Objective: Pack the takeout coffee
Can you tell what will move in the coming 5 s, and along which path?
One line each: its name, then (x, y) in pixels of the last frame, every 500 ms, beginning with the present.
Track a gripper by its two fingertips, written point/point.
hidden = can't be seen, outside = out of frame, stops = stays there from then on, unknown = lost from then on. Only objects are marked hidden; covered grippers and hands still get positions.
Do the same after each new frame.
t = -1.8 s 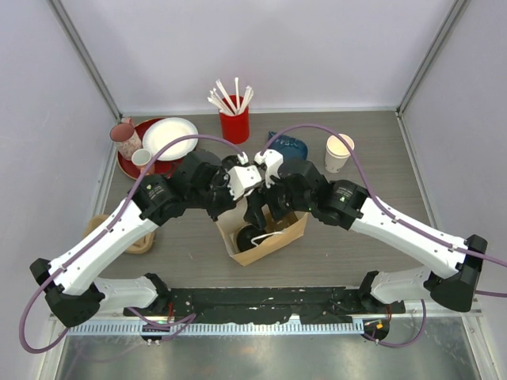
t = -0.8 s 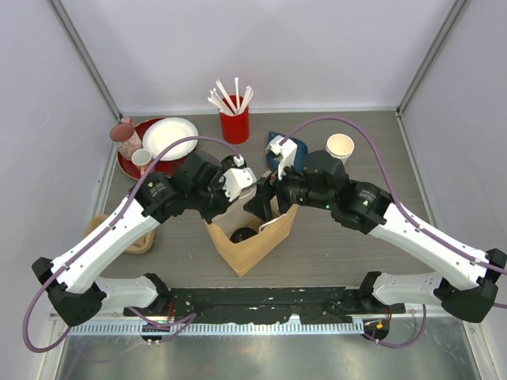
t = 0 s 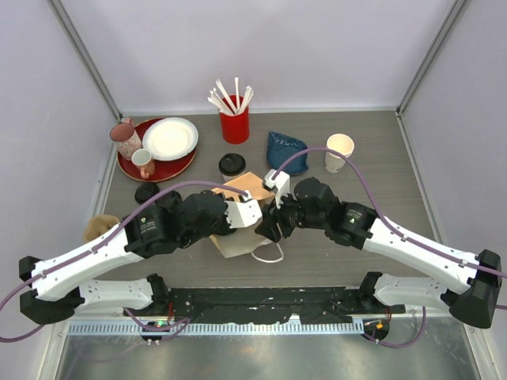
brown paper bag: (244, 215) (243, 221) (237, 221) (218, 209) (204, 212) (197, 214) (193, 213) (187, 211) stops
coffee cup with black lid: (227, 218) (226, 222) (218, 229) (213, 229) (201, 233) (194, 235) (192, 234) stops
brown pulp cup carrier: hidden hidden (232, 218) (221, 224) hidden hidden hidden hidden hidden hidden hidden
robot's left gripper: (221, 206)/(221, 207) (223, 213)/(224, 213) (213, 206)/(213, 206) (193, 202)/(194, 202) (172, 203)/(172, 203) (170, 205)/(170, 205) (161, 205)/(161, 205) (156, 207)/(156, 207) (156, 207)/(156, 207) (158, 208)/(159, 208) (161, 209)/(162, 209)
robot's right gripper: (256, 229)/(264, 218) (253, 235)/(260, 225) (245, 206)/(251, 193) (266, 146)/(279, 142) (247, 163)/(260, 159) (233, 154)/(246, 151) (232, 158)/(244, 152) (218, 159)/(226, 153) (212, 157)/(225, 153) (215, 152)/(226, 150) (218, 152)/(227, 150)

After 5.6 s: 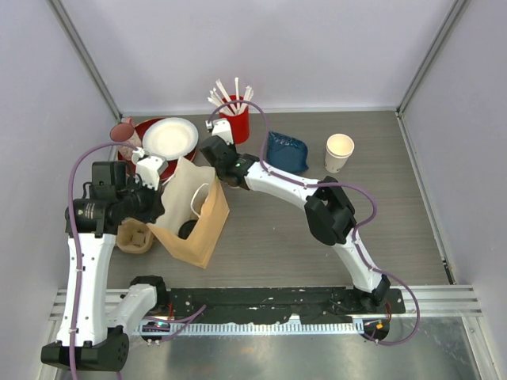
brown paper bag: (189, 212) (191, 213) (193, 213) (198, 214) (202, 215) (217, 217) (232, 216) (237, 220) stops
coffee cup with black lid: (191, 234) (193, 235) (195, 235) (199, 235) (202, 236) (215, 238) (225, 236) (228, 240) stops
coffee cup with black lid: (233, 171) (237, 172) (240, 174) (249, 180) (259, 186) (278, 164) (277, 147) (252, 177) (250, 197) (250, 206) (250, 212)
brown pulp cup carrier: hidden hidden (206, 230) (209, 230) (211, 230) (223, 233) (234, 230) (237, 233) stops
robot's left gripper: (164, 209)/(164, 210) (165, 209)/(165, 209) (167, 209)/(167, 209) (170, 209)/(171, 209) (174, 209)/(174, 209) (190, 207)/(191, 208) (208, 201)/(208, 201) stops
robot's right gripper: (219, 159)/(228, 157) (222, 158)/(228, 157) (227, 165)/(232, 163) (239, 173)/(242, 170) (249, 179)/(253, 177) (269, 162)/(272, 159) (280, 137)/(283, 133) (241, 180)/(242, 176) (242, 199)/(243, 195) (242, 211)/(243, 207) (246, 221)/(246, 218)

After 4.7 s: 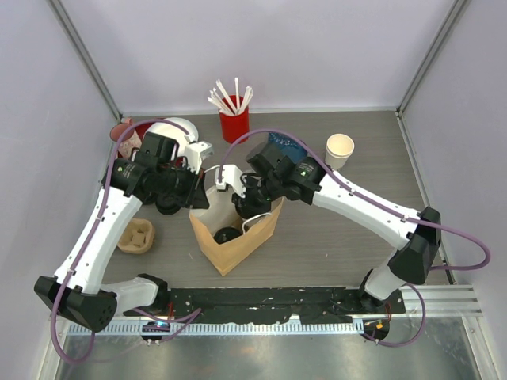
coffee cup with black lid: (250, 209) (250, 214) (248, 217) (247, 219) stops
robot's right gripper: (243, 213)/(244, 209) (246, 223)/(247, 219) (241, 222)/(241, 218) (238, 223)/(238, 220) (239, 226)/(239, 224) (241, 229)/(242, 219) (244, 228)/(247, 208) (242, 223)/(245, 199) (242, 217)/(245, 191) (241, 204)/(247, 176) (245, 171)/(262, 146)

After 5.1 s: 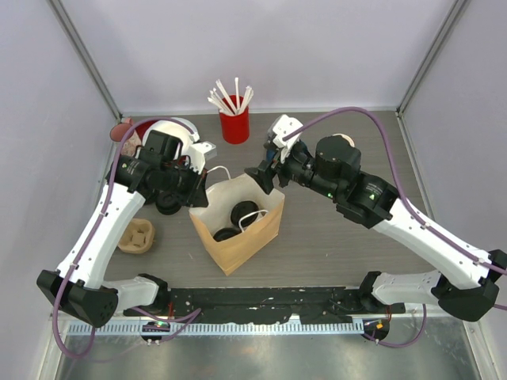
brown paper bag: (236, 222) (236, 222) (228, 220) (221, 214) (223, 208) (234, 213) (235, 218) (236, 222) (234, 220) (232, 215) (232, 215)
coffee cup with black lid: (227, 243) (227, 243) (212, 233) (203, 227) (210, 228) (228, 233) (231, 238) (234, 244) (230, 241) (227, 236) (227, 236)
coffee cup with black lid: (245, 218) (247, 217) (237, 213) (231, 208) (234, 205) (245, 207) (244, 211) (243, 215) (240, 214) (242, 209) (242, 209)
brown pulp cup carrier: hidden hidden hidden (219, 219) (222, 219) (235, 227) (236, 231) (237, 235) (235, 234) hidden hidden
robot's left gripper: (207, 203)/(208, 203) (205, 200)/(210, 204) (195, 188)/(214, 202) (199, 194)/(200, 195) (204, 192)/(205, 192) (209, 195)/(209, 195) (198, 191)/(219, 201) (192, 183)/(214, 199) (190, 190)/(212, 208) (182, 189)/(201, 212) (186, 178)/(204, 206)
robot's right gripper: (246, 169)/(263, 145) (247, 167)/(266, 145) (247, 166)/(265, 145) (242, 167)/(259, 145) (240, 175)/(255, 153) (251, 178)/(261, 166) (258, 174)/(258, 174) (252, 172)/(252, 172) stops

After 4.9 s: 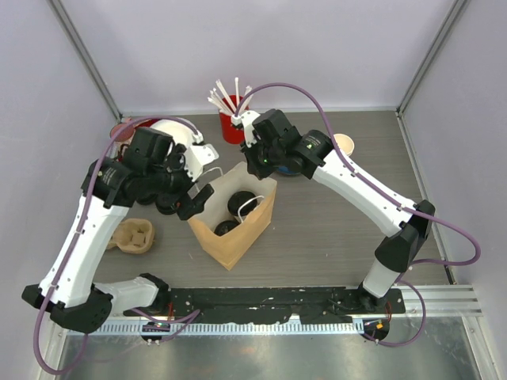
white wrapped straw: (223, 108) (223, 108) (223, 108) (223, 108) (223, 108) (223, 108) (223, 108) (223, 108) (221, 103) (208, 90) (216, 92)
robot's left gripper: (187, 182)/(204, 209) (183, 160)/(206, 186) (173, 134)/(203, 147) (162, 125)/(190, 129) (192, 119)/(209, 122) (212, 109)/(222, 112) (216, 104)/(225, 107) (223, 107)/(225, 108) (223, 109)/(223, 109) (202, 76)/(203, 76) (198, 110)/(198, 110)
robot's right gripper: (250, 171)/(250, 171) (243, 175)/(257, 163) (254, 147)/(273, 133) (293, 112)/(316, 106) (291, 122)/(312, 117) (291, 127)/(312, 122) (293, 129)/(314, 123) (294, 131)/(315, 125) (297, 129)/(318, 124) (287, 125)/(307, 117) (216, 142)/(227, 114)

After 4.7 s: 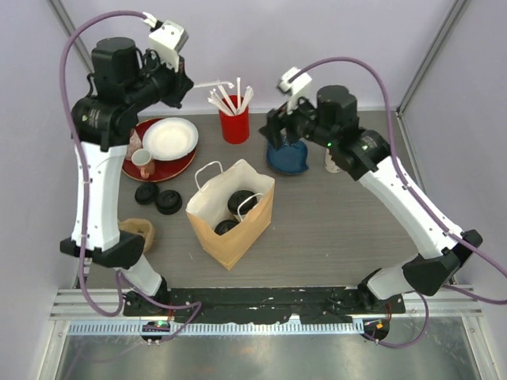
white wrapped straw: (203, 85) (221, 94) (240, 104) (254, 120) (225, 187) (222, 213) stops
robot's left gripper: (195, 82)/(195, 82) (200, 119)/(200, 119) (189, 108)/(214, 130) (166, 98)/(199, 111) (167, 105)/(199, 115) (167, 105)/(198, 114) (222, 103)/(237, 110) (239, 101)/(253, 114) (241, 108)/(243, 110) (237, 104)/(237, 104) (227, 77)/(227, 77)
robot's right gripper: (260, 130)/(278, 114) (209, 137)/(217, 114) (216, 110)/(216, 109) (247, 102)/(247, 102) (214, 173)/(215, 173) (224, 161)/(245, 145) (269, 122)/(292, 115) (262, 134)/(282, 120) (259, 140)/(278, 124) (259, 140)/(278, 125) (264, 143)/(282, 126)

